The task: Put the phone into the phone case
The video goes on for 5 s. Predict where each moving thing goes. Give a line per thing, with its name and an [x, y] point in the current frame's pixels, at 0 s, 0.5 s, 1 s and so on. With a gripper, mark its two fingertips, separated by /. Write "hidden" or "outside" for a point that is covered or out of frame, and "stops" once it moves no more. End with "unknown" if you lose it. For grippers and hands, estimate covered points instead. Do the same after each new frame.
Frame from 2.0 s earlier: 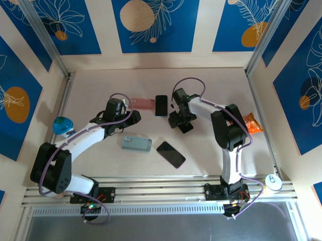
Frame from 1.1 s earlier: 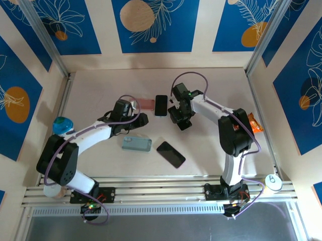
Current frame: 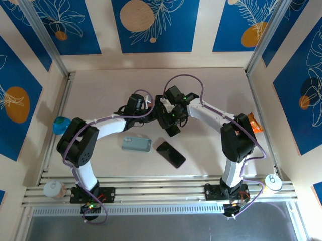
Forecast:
black smartphone: [168, 123] [166, 121] [164, 121] [162, 108] [164, 103] [166, 103] [171, 103] [176, 101] [176, 101] [170, 107] [154, 119]
pink phone case: [142, 104] [142, 104] [142, 104] [142, 104] [142, 104] [142, 104] [142, 104] [142, 104] [139, 111] [137, 123] [136, 126]
robot's left gripper: [158, 111]/[164, 109] [160, 110]/[163, 109] [161, 110]/[162, 109] [153, 94]/[154, 94] [153, 92]/[153, 91] [150, 96]/[153, 93] [144, 96]/[149, 91] [143, 96]/[148, 92] [141, 105]/[146, 102] [139, 120]/[144, 117] [126, 115]/[132, 111]
robot's right gripper: [167, 121]/[176, 117] [165, 120]/[174, 116] [166, 118]/[177, 116] [172, 112]/[179, 118] [169, 102]/[171, 106] [173, 100]/[173, 101] [182, 103]/[182, 103] [186, 99]/[187, 100] [187, 98]/[188, 99] [183, 102]/[183, 103] [161, 116]/[161, 116]

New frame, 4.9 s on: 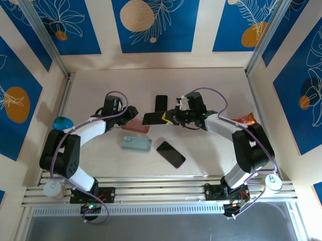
black smartphone: [156, 118] [142, 122] [140, 122] [138, 122] [135, 121] [135, 120] [135, 120] [135, 120] [137, 123] stops
robot's left gripper: [130, 113]/[136, 109] [118, 123]/[124, 117] [120, 119]/[126, 113] [121, 119]/[126, 113] [121, 119]/[127, 113] [122, 119]/[128, 113] [122, 119]/[128, 113] [128, 118]/[134, 112] stops
robot's right gripper: [166, 114]/[166, 114] [151, 117]/[151, 117] [149, 116]/[149, 117] [148, 117]/[149, 117] [145, 116]/[145, 117] [144, 116]/[145, 117] [144, 116]/[145, 117] [144, 117]/[145, 117] [146, 121]/[151, 123] [144, 119]/[154, 123] [145, 119]/[156, 124]

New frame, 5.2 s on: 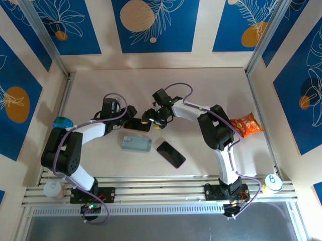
robot's left gripper: [127, 112]/[134, 107] [130, 111]/[137, 106] [130, 112]/[136, 107] [128, 114]/[135, 109] [127, 115]/[134, 111] [124, 118]/[132, 113] [123, 118]/[131, 114] [125, 113]/[132, 108] [126, 113]/[133, 108] [126, 114]/[133, 109] [126, 115]/[133, 111]
robot's right gripper: [146, 119]/[156, 123] [152, 121]/[154, 122] [152, 124]/[152, 124] [150, 127]/[150, 127] [150, 127]/[150, 127] [151, 126]/[151, 126] [151, 119]/[151, 119] [152, 124]/[152, 124] [152, 127]/[152, 127] stops

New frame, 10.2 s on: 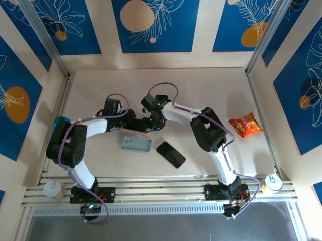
black smartphone: [136, 125] [136, 125] [137, 125] [137, 125] [137, 125] [137, 126] [138, 123] [140, 118] [142, 117] [143, 115] [144, 115]
pink phone case: [136, 126] [136, 126] [137, 126] [137, 126] [137, 126] [137, 126] [138, 124] [140, 119] [142, 117] [143, 116] [144, 116]
robot's left gripper: [125, 116]/[133, 112] [124, 114]/[132, 109] [124, 121]/[132, 116] [124, 121]/[132, 116] [124, 121]/[132, 116] [124, 122]/[131, 117] [126, 117]/[133, 112] [136, 98]/[143, 94] [138, 95]/[145, 91] [132, 109]/[139, 104] [134, 107]/[141, 103]
robot's right gripper: [150, 128]/[150, 128] [150, 113]/[150, 113] [152, 117]/[152, 117] [152, 119]/[152, 119] [152, 120]/[152, 120] [151, 124]/[151, 124] [152, 123]/[152, 123] [152, 120]/[152, 120] [154, 116]/[154, 116] [151, 120]/[151, 120] [152, 122]/[152, 122]

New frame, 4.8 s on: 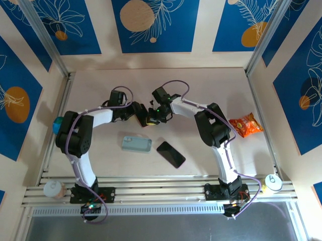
black smartphone: [143, 115] [145, 114] [146, 114] [144, 112] [143, 110] [141, 107] stops
pink phone case: [143, 116] [145, 115] [146, 114] [144, 112] [143, 111] [141, 107] stops
robot's left gripper: [132, 110]/[139, 105] [137, 103]/[143, 98] [128, 100]/[134, 94] [120, 105]/[127, 99] [118, 114]/[125, 108] [115, 117]/[122, 111] [119, 129]/[128, 125] [127, 137]/[137, 134] [129, 137]/[139, 135] stops
robot's right gripper: [150, 120]/[150, 120] [151, 123]/[151, 123] [148, 121]/[148, 121] [146, 117]/[146, 117] [142, 112]/[142, 112] [137, 105]/[137, 105] [151, 110]/[159, 111] [168, 143]/[182, 138] [165, 151]/[179, 143] [165, 154]/[179, 145] [165, 153]/[178, 144]

